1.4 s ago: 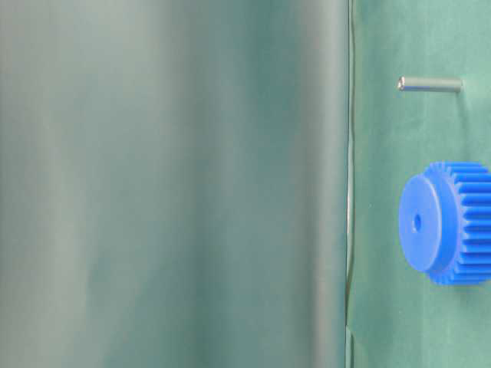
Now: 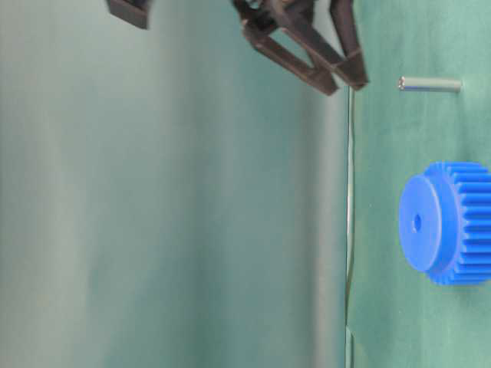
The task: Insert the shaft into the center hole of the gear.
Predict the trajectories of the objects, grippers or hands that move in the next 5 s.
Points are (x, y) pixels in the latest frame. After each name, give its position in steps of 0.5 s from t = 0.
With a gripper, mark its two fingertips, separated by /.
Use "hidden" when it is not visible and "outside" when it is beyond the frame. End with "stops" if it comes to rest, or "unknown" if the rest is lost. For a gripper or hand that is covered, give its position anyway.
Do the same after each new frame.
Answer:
silver metal shaft: (430, 84) (429, 84) (429, 84) (401, 81) (346, 79) (318, 129) (326, 197) (360, 219) (379, 220) (374, 222) (410, 223)
black robot gripper: (361, 86)/(332, 92) (386, 86)/(364, 91) (411, 87)/(397, 90) (380, 85)/(371, 85) (326, 82)/(319, 83) (296, 132)/(290, 133) (304, 200)/(298, 201) (339, 225)/(332, 226) (360, 228)/(353, 229) (355, 228)/(348, 230) (392, 230)/(385, 231)

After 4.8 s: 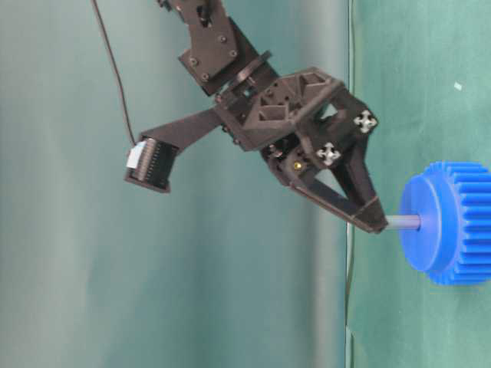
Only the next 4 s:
silver metal shaft: (400, 222) (427, 224) (434, 226) stops
black robot gripper: (381, 228)/(374, 230) (410, 232)/(402, 233) (416, 235)/(408, 235) (419, 236)/(400, 230) (327, 206)/(309, 203) (238, 111)/(226, 121) (196, 25)/(186, 46) outside outside

